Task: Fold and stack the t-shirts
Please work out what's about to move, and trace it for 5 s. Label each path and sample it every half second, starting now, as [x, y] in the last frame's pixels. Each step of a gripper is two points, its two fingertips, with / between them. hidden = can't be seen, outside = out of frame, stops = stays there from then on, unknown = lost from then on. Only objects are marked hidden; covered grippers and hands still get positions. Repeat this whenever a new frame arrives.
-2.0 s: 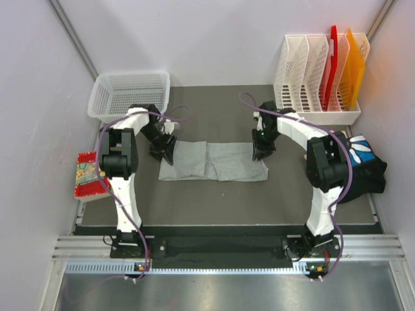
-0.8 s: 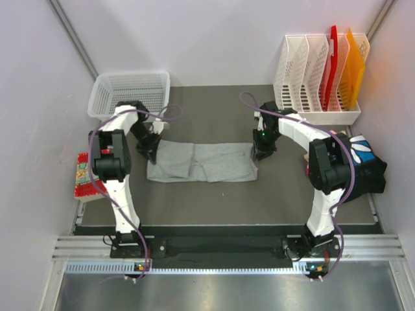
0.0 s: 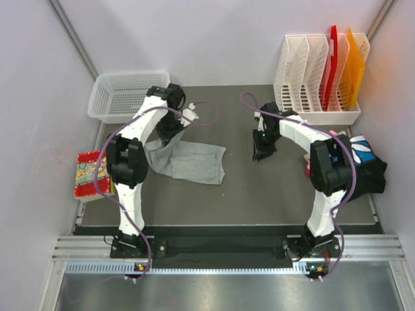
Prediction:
grey t-shirt: [184, 160] [186, 157] [190, 156] [180, 154] [170, 156] [170, 158] [176, 159] [183, 160] [185, 161] stops
robot's left gripper: [164, 145]/[164, 145] [163, 144]/[163, 144] [174, 134]/[174, 134] [152, 139]/[153, 139] [131, 139]/[131, 139] [135, 146]/[135, 147] [159, 143]/[159, 143] [172, 151]/[173, 151] [190, 160]/[198, 163] [192, 150]/[208, 155] [154, 166]/[171, 168]
robot's right gripper: [254, 159]/[257, 160] [254, 159]/[258, 160] [254, 160]/[258, 160] [255, 162]/[258, 162] [228, 136]/[231, 136] [214, 151]/[217, 151] [225, 157]/[228, 157] [234, 155]/[237, 155] [236, 156]/[239, 156] [237, 157]/[241, 157] [209, 139]/[213, 139]

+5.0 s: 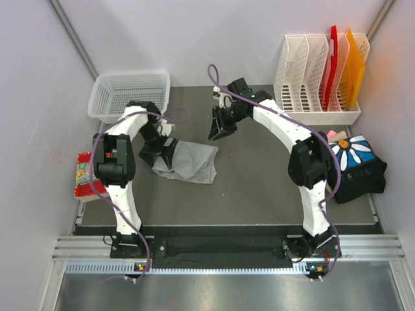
grey t-shirt: [186, 161] [187, 163] [187, 163] [187, 165] [188, 165] [188, 164] [188, 164] [185, 165] [209, 141] [265, 120] [310, 140]
robot's left gripper: [154, 166]/[171, 168] [157, 185]/[173, 191] [146, 138]/[163, 145] [173, 164]/[186, 173] [174, 168]/[187, 176] [175, 167]/[189, 175] [177, 168]/[190, 175] [176, 170]/[190, 177] [155, 114]/[173, 123] [151, 117]/[169, 125] [158, 123]/[175, 130]
robot's right gripper: [209, 139]/[213, 139] [205, 149]/[208, 150] [204, 154]/[207, 155] [206, 161]/[209, 163] [225, 149]/[230, 152] [218, 160]/[227, 165] [202, 161]/[210, 167] [196, 168]/[197, 169] [211, 150]/[212, 150] [271, 114]/[271, 115] [311, 137]/[312, 138]

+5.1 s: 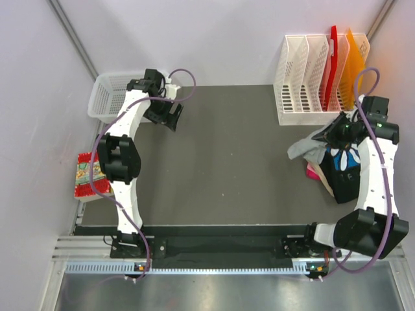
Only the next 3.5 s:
grey t-shirt: [316, 144] [336, 143] [339, 159] [342, 164] [346, 166] [348, 171] [349, 166] [350, 167]
robot's left gripper: [158, 123]/[175, 130] [157, 124]/[174, 131] [156, 128]/[172, 135] [155, 128]/[172, 136] [153, 130]/[170, 138] [150, 129]/[167, 138] [147, 126]/[165, 134] [147, 124]/[166, 130]
robot's right gripper: [316, 139]/[317, 140] [353, 132]/[354, 133] [335, 169]/[345, 184] [336, 147]/[351, 170] [329, 137]/[342, 158] [326, 150]/[341, 168] [311, 91]/[331, 106] [249, 104]/[270, 106]

